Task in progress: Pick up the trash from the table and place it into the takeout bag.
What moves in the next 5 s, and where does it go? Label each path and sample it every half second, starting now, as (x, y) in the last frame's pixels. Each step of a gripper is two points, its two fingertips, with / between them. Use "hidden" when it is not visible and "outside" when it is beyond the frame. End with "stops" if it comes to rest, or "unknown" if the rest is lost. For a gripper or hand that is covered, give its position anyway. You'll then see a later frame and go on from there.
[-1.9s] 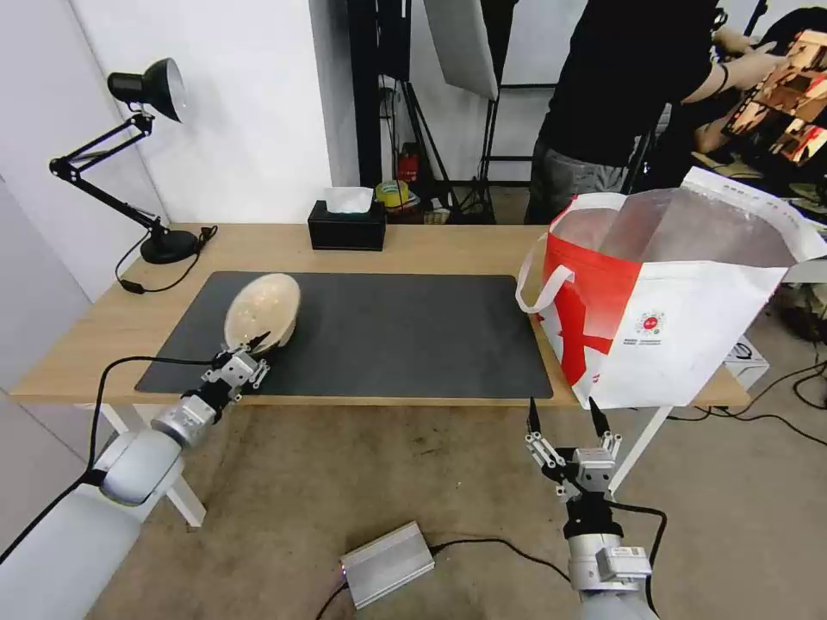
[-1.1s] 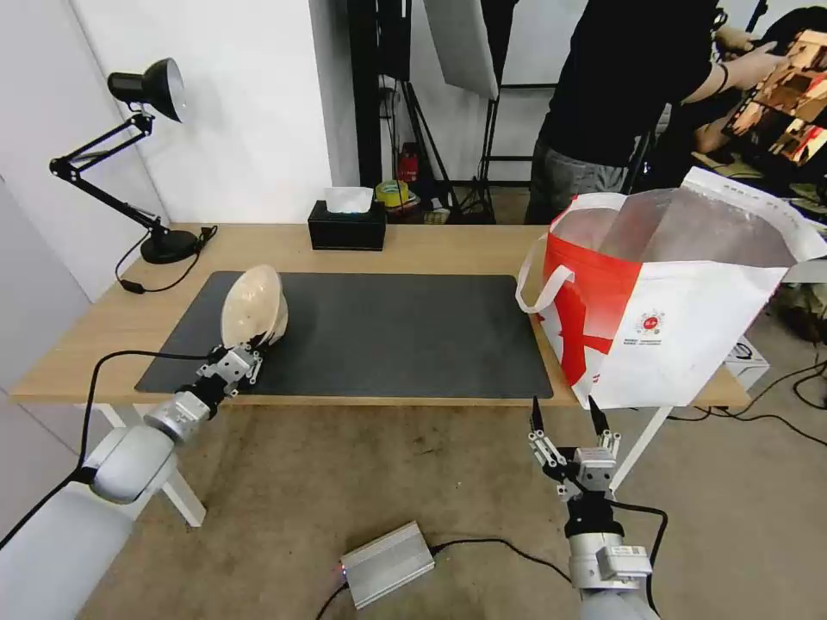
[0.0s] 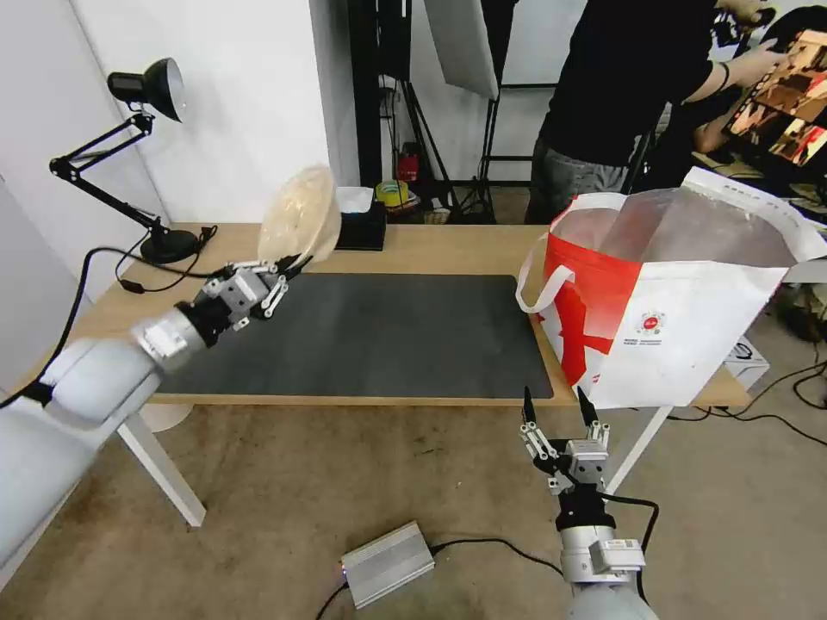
beige paper bowl: (301, 220) (308, 202) (337, 180) (392, 161) (460, 150) (512, 143) (552, 150) (594, 158) (623, 171) (629, 183) (629, 191)
robot's left gripper: (308, 256)/(308, 256) (316, 236)/(317, 237) (329, 216)/(329, 217) (389, 197)/(390, 197) (462, 186)/(462, 187) (513, 179)/(513, 179) (553, 190)/(553, 191) (585, 197)/(585, 198) (608, 210)/(608, 211) (614, 222)/(614, 223) (615, 230)/(615, 231)
robot's right gripper: (579, 391)/(528, 392) (588, 406)/(527, 407) (594, 417)/(529, 421) (594, 418)/(530, 421) (597, 420)/(530, 422) (598, 423)/(529, 425) (601, 426)/(531, 427) (603, 428)/(533, 428) stops

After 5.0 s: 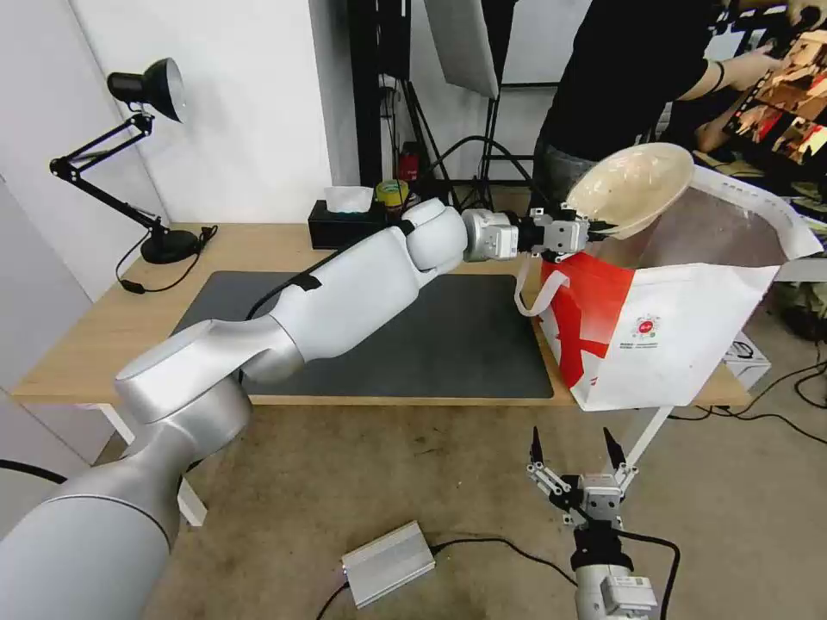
beige paper bowl: (629, 191) (636, 194) (621, 222) (627, 227) (634, 228) (630, 242) (618, 269) (618, 276) stops
robot's left gripper: (615, 230)/(615, 231) (621, 232)/(621, 233) (631, 210)/(623, 246) (634, 191)/(620, 260) (648, 172)/(639, 247) (663, 141)/(665, 221) (675, 132)/(682, 214) (669, 115)/(680, 199) (577, 44)/(603, 128) (369, 19)/(423, 90) (242, 127)/(309, 178)
robot's right gripper: (607, 432)/(537, 431) (607, 431)/(537, 430) (607, 429)/(536, 428) (607, 428)/(536, 427) (607, 427)/(536, 426) (606, 428)/(536, 427) (606, 428)/(535, 427) (609, 426)/(538, 425) (613, 425)/(541, 423) (613, 420)/(541, 419) (612, 413)/(539, 412)

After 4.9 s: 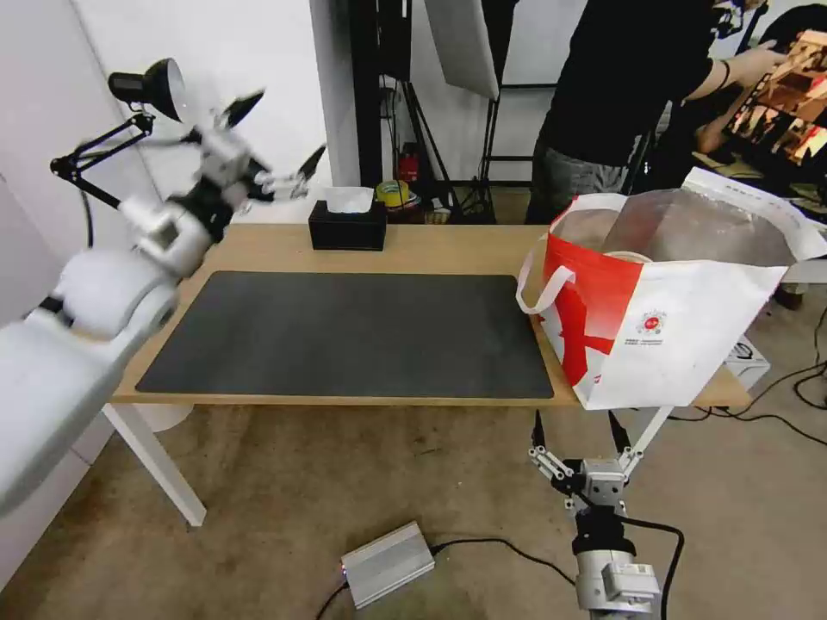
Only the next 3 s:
robot's left gripper: (255, 102)/(321, 155) (181, 226)/(255, 260) (166, 320)/(244, 337) (163, 375)/(241, 382) (180, 413)/(258, 417) (184, 421)/(261, 424) (177, 421)/(255, 423)

